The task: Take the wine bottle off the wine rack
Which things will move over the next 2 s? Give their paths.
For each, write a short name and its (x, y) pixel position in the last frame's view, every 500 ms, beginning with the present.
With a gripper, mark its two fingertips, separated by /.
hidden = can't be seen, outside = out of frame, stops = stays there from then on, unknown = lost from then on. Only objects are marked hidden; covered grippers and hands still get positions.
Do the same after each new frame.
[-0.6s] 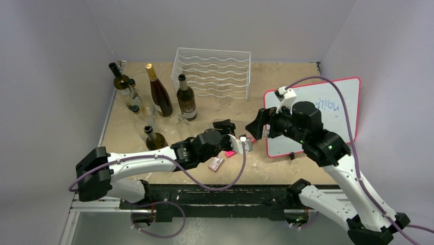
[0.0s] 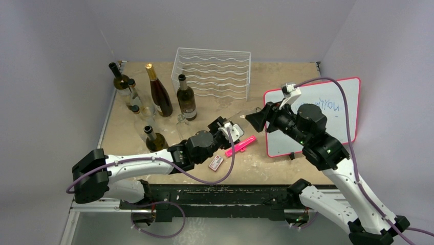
clear glass bottle: (235, 120) (234, 118) (232, 113) (225, 110) (224, 110)
robot's left gripper: (228, 119)/(236, 130) (225, 119)/(236, 131) (210, 109)/(229, 126) (187, 92)/(211, 102) (165, 74)/(190, 76)
robot's right gripper: (247, 115)/(258, 112) (245, 107)/(250, 105) (236, 98)/(241, 95) (222, 99)/(232, 94) (221, 96)/(240, 87)

